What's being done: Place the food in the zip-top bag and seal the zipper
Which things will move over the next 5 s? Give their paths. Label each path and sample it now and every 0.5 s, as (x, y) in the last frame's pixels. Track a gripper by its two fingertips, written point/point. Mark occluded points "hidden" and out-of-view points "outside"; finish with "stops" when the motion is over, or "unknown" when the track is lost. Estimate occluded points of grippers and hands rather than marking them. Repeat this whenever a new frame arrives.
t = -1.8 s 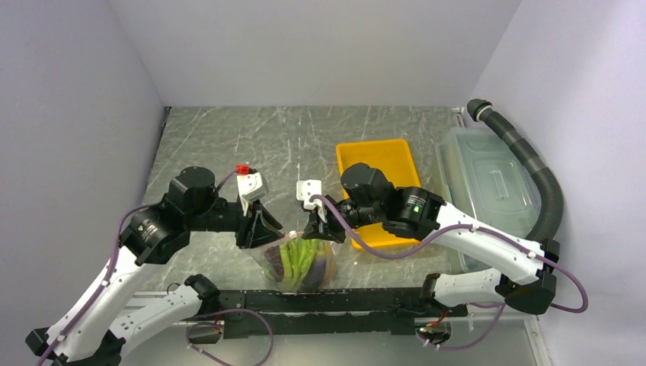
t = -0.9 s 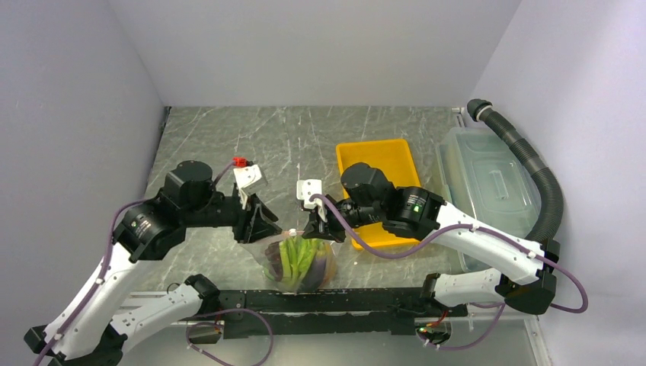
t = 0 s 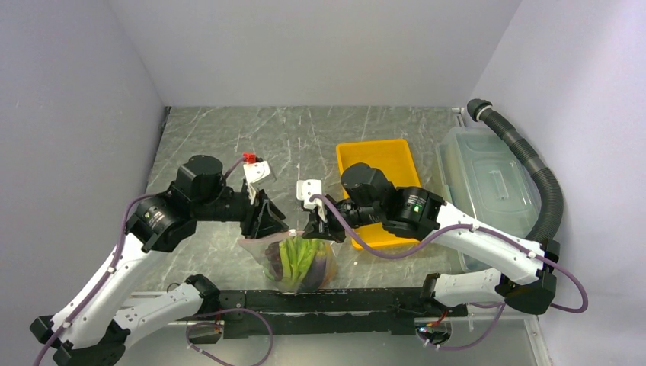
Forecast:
robot's left gripper: (285, 218)/(288, 227) (282, 223)/(285, 233) (284, 228)/(287, 236) (291, 235)/(293, 242) (289, 234)/(292, 243) (277, 215)/(283, 228) (277, 214)/(284, 228) (281, 220)/(287, 233) (281, 223)/(286, 235) (284, 225)/(290, 236) (288, 231)/(292, 242)

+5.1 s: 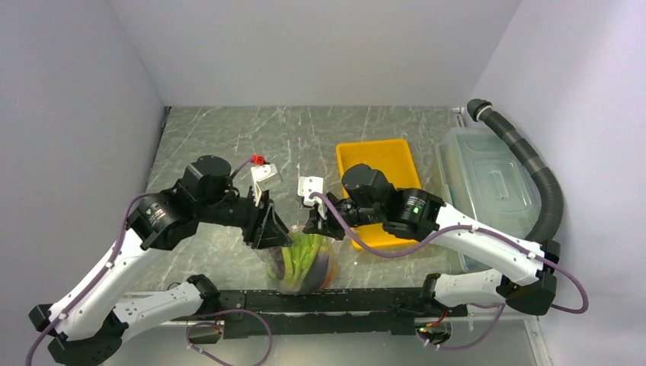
robot's left gripper: (289, 233)/(292, 243) (291, 233)/(294, 242) (293, 231)/(297, 239) (299, 234)/(303, 241) (294, 232)/(298, 242) (284, 225)/(288, 236) (288, 217)/(293, 231) (298, 223)/(299, 240) (299, 229)/(299, 239) (299, 232)/(299, 234) (296, 233)/(296, 233)

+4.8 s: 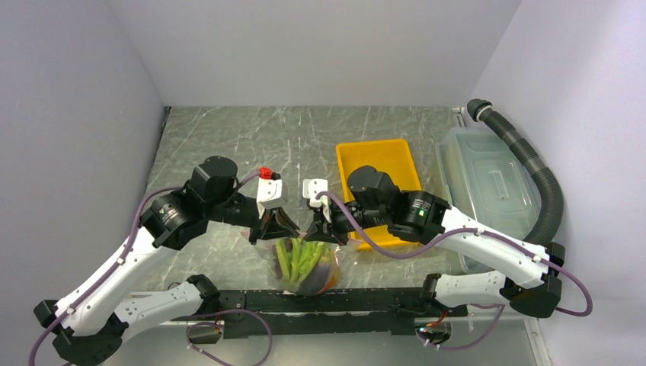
zip-top bag of vegetables: (304, 262) (304, 259) (307, 257) (312, 257) (320, 259) (322, 261) (318, 257) (316, 250) (311, 245) (303, 233) (292, 197)
robot's left gripper: (298, 233)/(298, 233) (289, 230)/(289, 230) (274, 229)/(274, 229) (262, 231)/(262, 231) (264, 218)/(269, 238) (292, 209)/(294, 238) (306, 214)/(304, 241) (302, 217)/(302, 240) (305, 228)/(305, 228) (302, 217)/(302, 217) (289, 183)/(289, 183)
robot's right gripper: (305, 237)/(305, 237) (308, 234)/(308, 234) (315, 231)/(315, 231) (321, 229)/(321, 229) (325, 234)/(325, 233) (321, 237)/(321, 237) (313, 229)/(313, 229) (309, 223)/(309, 223) (308, 222)/(309, 221) (317, 211)/(321, 197) (343, 197)/(355, 176)

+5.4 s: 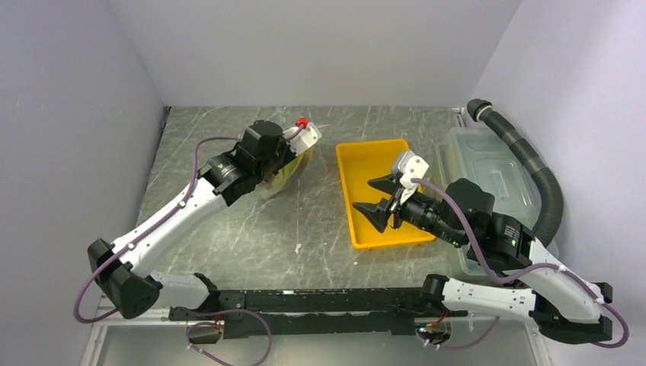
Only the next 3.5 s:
zip-top bag of vegetables: (284, 162) (280, 145) (279, 162) (281, 184) (283, 199) (286, 211) stops
robot's left gripper: (281, 146)/(281, 146) (277, 144)/(277, 144) (293, 177)/(293, 177) (292, 209)/(297, 213) (286, 216)/(309, 230) (276, 195)/(304, 207) (247, 178)/(277, 185) (223, 171)/(256, 178)
robot's right gripper: (354, 202)/(368, 182) (360, 206)/(374, 186) (361, 207)/(375, 187) (356, 212)/(371, 192) (349, 212)/(368, 192) (347, 200)/(373, 182) (371, 177)/(401, 171) (384, 186)/(414, 184)

